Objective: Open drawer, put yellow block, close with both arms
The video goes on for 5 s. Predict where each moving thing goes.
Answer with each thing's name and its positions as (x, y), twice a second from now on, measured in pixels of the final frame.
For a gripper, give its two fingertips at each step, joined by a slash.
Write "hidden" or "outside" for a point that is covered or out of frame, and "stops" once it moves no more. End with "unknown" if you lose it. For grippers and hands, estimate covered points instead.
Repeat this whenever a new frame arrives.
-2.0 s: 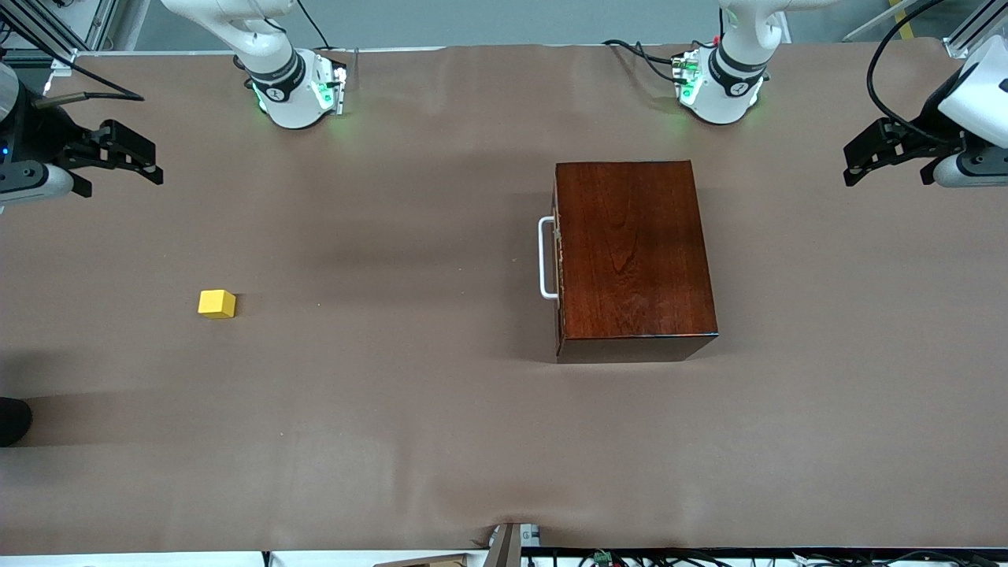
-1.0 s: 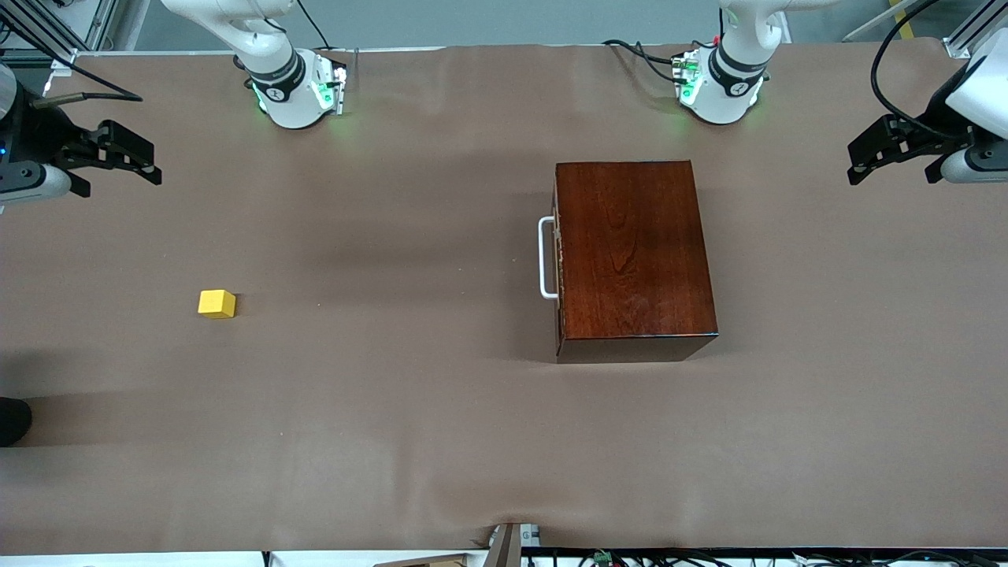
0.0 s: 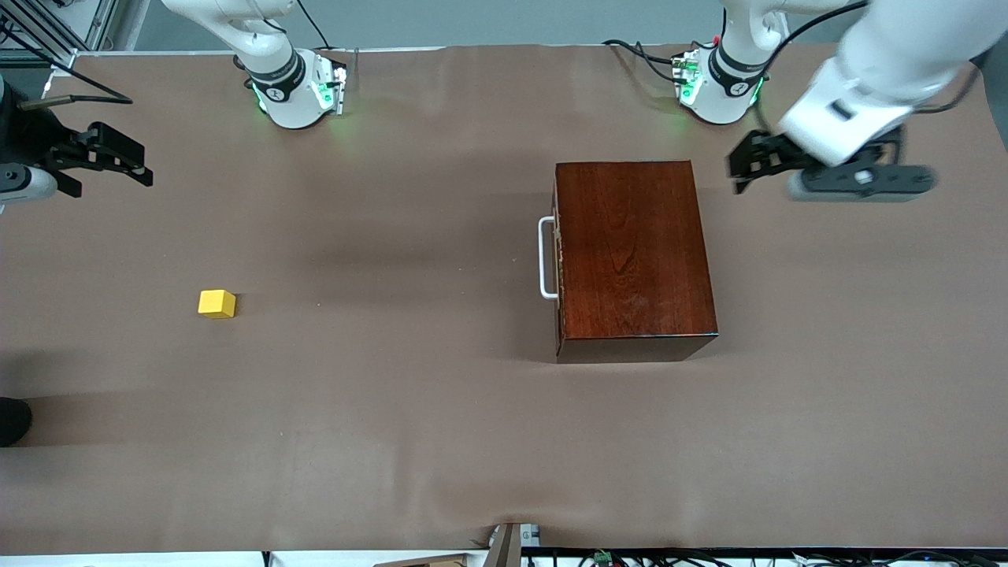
robot's left gripper: (741, 188)/(809, 190) (621, 218)/(684, 214) (531, 233)/(588, 230) (481, 256)/(532, 249) (484, 256)/(530, 248) (495, 256)/(537, 248) (499, 258)/(541, 250) (503, 258)/(544, 253) (506, 258)/(545, 253) (498, 265)/(538, 256) (486, 269)/(526, 257)

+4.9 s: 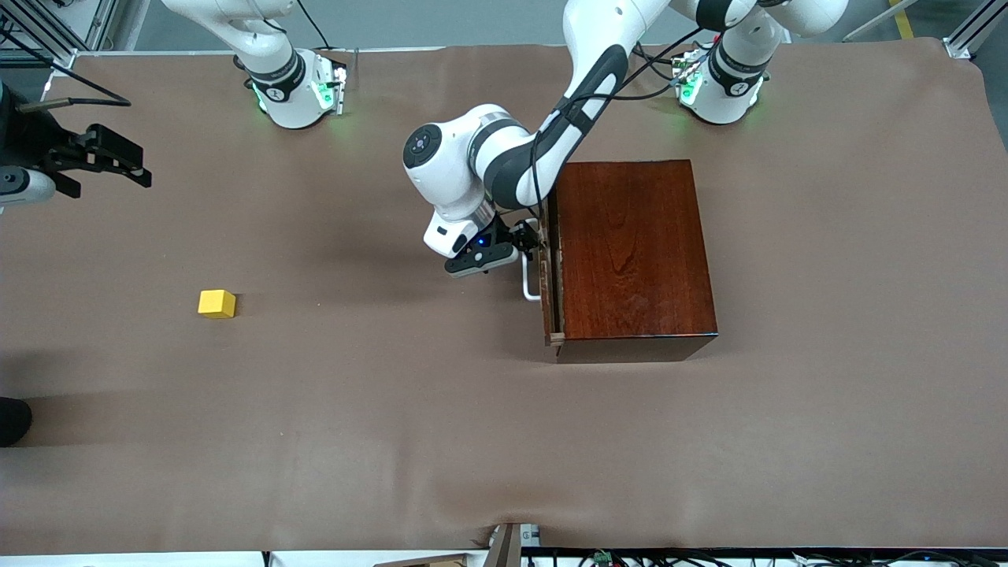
wooden drawer with white handle: (606, 260) (588, 260) (574, 260) (561, 260) stops
robot's left gripper: (488, 269)/(528, 257) (477, 270)/(518, 258) (454, 267)/(496, 256) (441, 267)/(483, 256) (438, 268)/(480, 255) (438, 268)/(480, 254) (438, 261)/(480, 246) (428, 252)/(471, 238) (472, 237)/(525, 221) (577, 218)/(636, 195) (684, 201)/(753, 183)
robot's right gripper: (82, 191)/(147, 181) (76, 191)/(142, 182) (68, 196)/(132, 189) (75, 220)/(137, 214) (85, 241)/(145, 236) (89, 253)/(147, 250) (103, 277)/(157, 275) (114, 302)/(164, 302) (122, 320)/(171, 320) (141, 320)/(187, 320) (161, 318)/(204, 319)

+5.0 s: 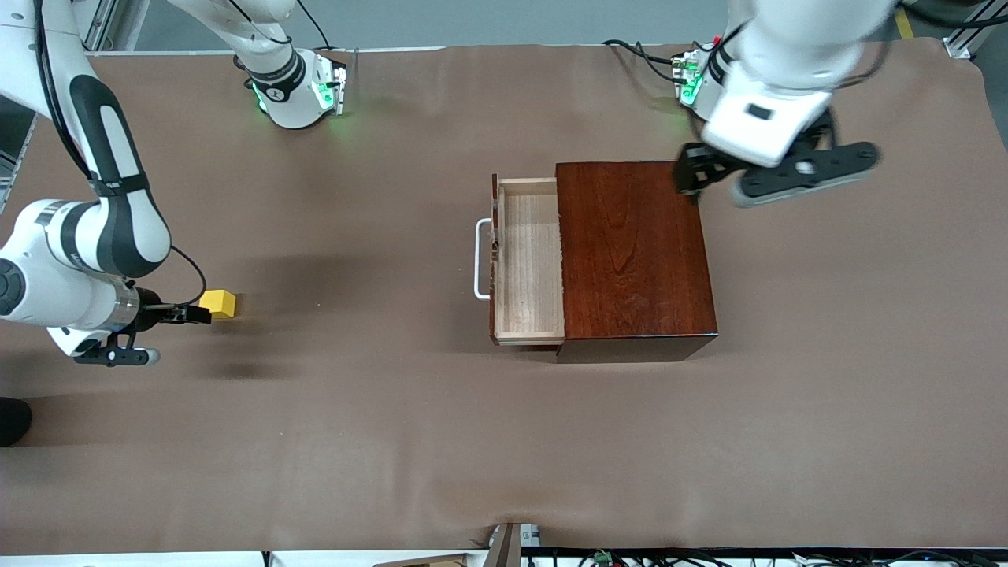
yellow block: (217, 304) (217, 304) (217, 304) (216, 304) (225, 298) (237, 291) (248, 284) (309, 271) (385, 247) (444, 225) (492, 219)
robot's left gripper: (693, 200)/(762, 183) (798, 182)/(874, 173) (842, 186)/(918, 181) (856, 188)/(931, 186) (834, 196)/(906, 197) (836, 197)/(908, 198) (837, 197)/(909, 198) (837, 197)/(910, 198) stops
robot's right gripper: (162, 317)/(205, 319) (176, 316)/(216, 318) (184, 311)/(215, 312) (193, 313)/(216, 314) (195, 312)/(218, 312) (205, 306)/(230, 309) (226, 290)/(250, 299) (287, 272)/(308, 289) (361, 245)/(378, 267) (422, 215)/(435, 240) (474, 211)/(482, 237)

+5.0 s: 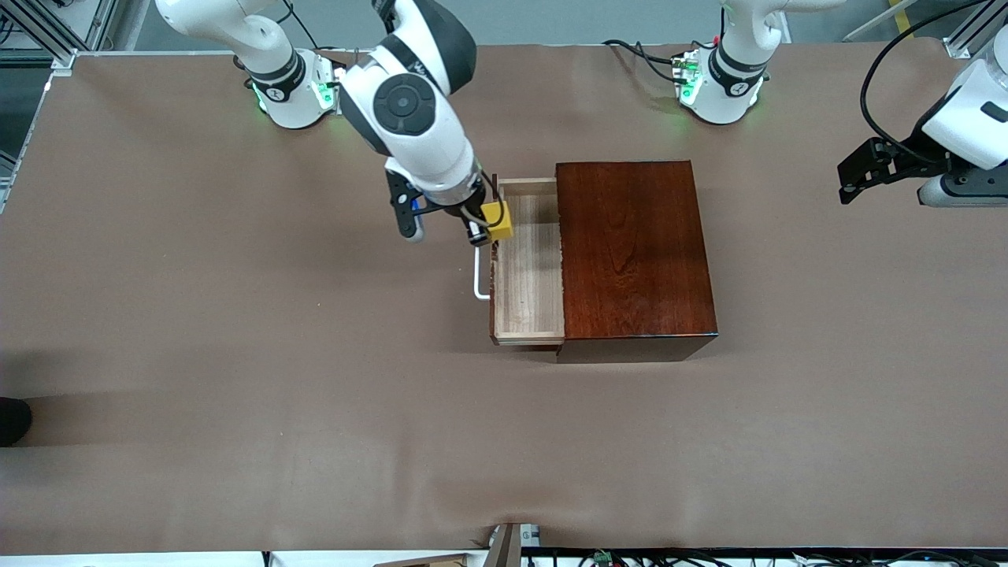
yellow block: (496, 219) (519, 215) (527, 232) (531, 236) stops
robot's left gripper: (845, 199)/(917, 199) (842, 203)/(914, 203) (842, 203)/(914, 203) (838, 203)/(910, 203) (827, 212)/(897, 213) (822, 215)/(892, 216) (798, 214)/(866, 213) (725, 217)/(789, 210) (604, 232)/(661, 217) (524, 259)/(573, 238) (454, 259)/(498, 238)
robot's right gripper: (477, 210)/(485, 236) (501, 205)/(509, 230) (509, 222)/(516, 247) (512, 225)/(520, 249) (515, 229)/(522, 252) (511, 224)/(524, 263) (485, 232)/(496, 279) (423, 233)/(441, 283) (340, 235)/(368, 284) (253, 235)/(292, 276) (194, 222)/(242, 251)

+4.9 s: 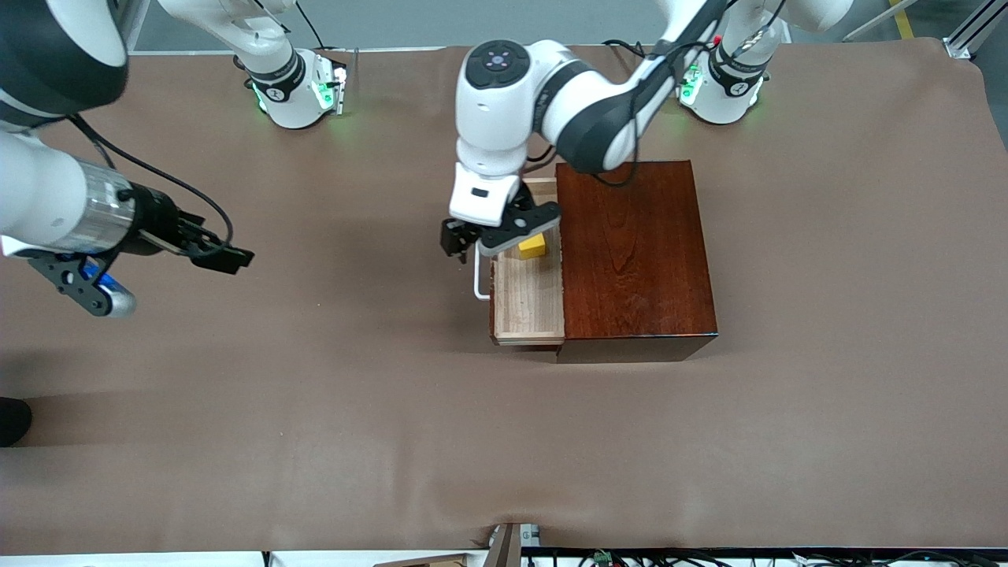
yellow block: (531, 239) (531, 239) (531, 239) (531, 239) (531, 239) (532, 239) (533, 239) (549, 239) (566, 239) hidden hidden
wooden drawer with white handle: (558, 260) (558, 260) (558, 260) (558, 260) (558, 260) (558, 260) (560, 260) (577, 260) (594, 260) (607, 260) (615, 260)
robot's left gripper: (463, 259)/(508, 238) (426, 270)/(466, 248) (414, 271)/(452, 249) (419, 274)/(456, 252) (428, 276)/(464, 254) (433, 275)/(469, 253) (437, 275)/(471, 251) (456, 279)/(489, 253) (476, 282)/(507, 252) (491, 284)/(520, 252) (502, 286)/(530, 253)
robot's right gripper: (203, 225)/(249, 258) (141, 205)/(195, 223) (77, 187)/(143, 186) (81, 198)/(147, 185) (86, 190)/(151, 171) (84, 195)/(149, 174) (68, 197)/(135, 178) stops

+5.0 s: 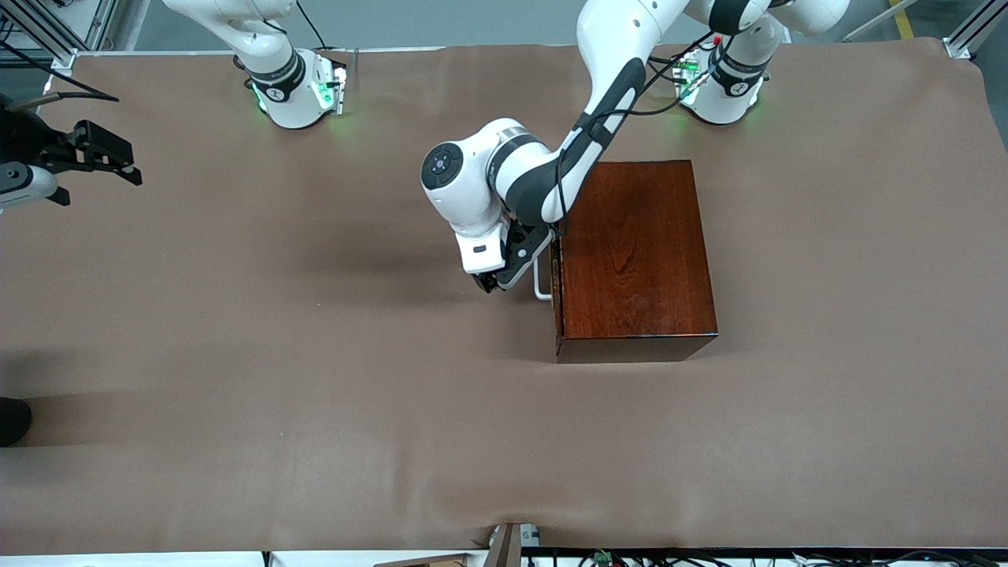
robot's left gripper: (502, 286)/(530, 253) (508, 289)/(535, 254) (511, 289)/(536, 255) (509, 293)/(535, 258) (518, 300)/(546, 262) (531, 301)/(564, 263) (552, 305)/(588, 267) (586, 307)/(626, 269) (635, 308)/(680, 272) (704, 296)/(754, 261) (775, 283)/(826, 249)

